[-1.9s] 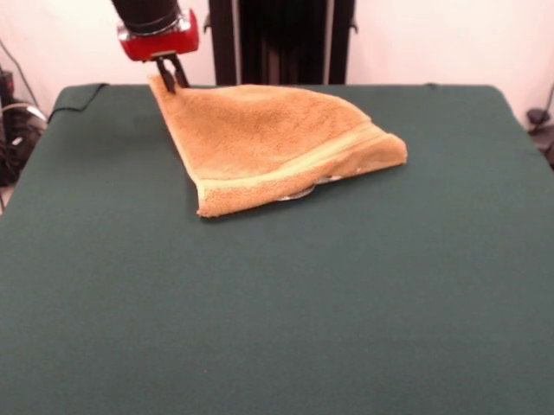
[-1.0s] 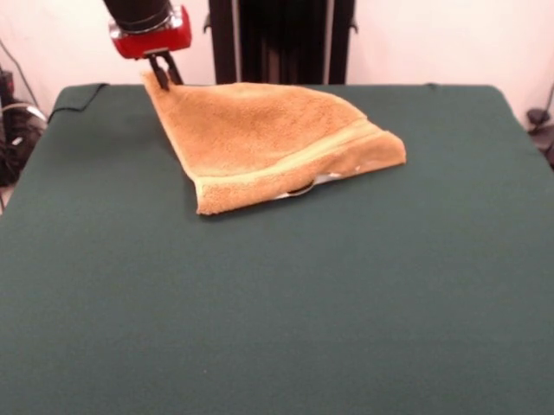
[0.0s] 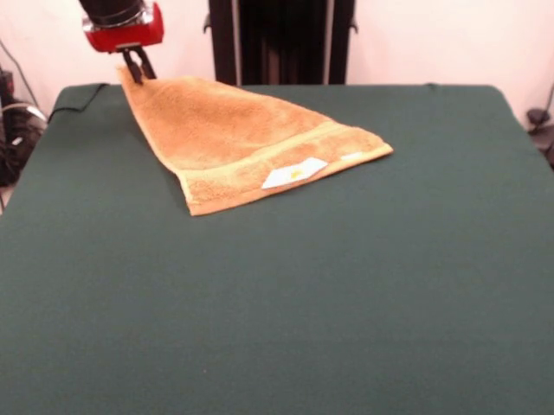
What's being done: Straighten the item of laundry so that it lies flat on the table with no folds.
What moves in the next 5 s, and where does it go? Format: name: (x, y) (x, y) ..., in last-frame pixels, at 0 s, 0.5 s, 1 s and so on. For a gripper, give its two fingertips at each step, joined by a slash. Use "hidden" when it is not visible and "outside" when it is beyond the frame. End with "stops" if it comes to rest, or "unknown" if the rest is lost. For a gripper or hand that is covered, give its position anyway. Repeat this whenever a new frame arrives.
gripper: (149, 82)/(149, 82) (153, 78)/(153, 78) (152, 78)/(152, 78) (161, 77)/(143, 80) (161, 80)/(136, 84) (162, 81)/(136, 85) (173, 75)/(147, 79) (189, 66)/(161, 71) (230, 78)/(202, 84) (250, 107)/(223, 113) (248, 133)/(220, 138)

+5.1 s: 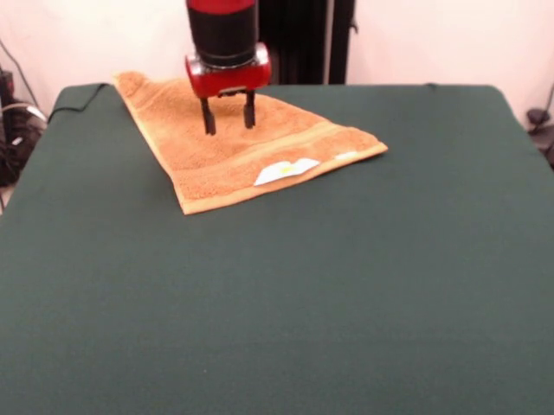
gripper: (246, 136)/(218, 141) (236, 157)/(207, 161) (234, 166)/(206, 170) (233, 167)/(205, 170) (233, 168)/(205, 170) (214, 170)/(209, 171) (210, 171)/(210, 171) stops

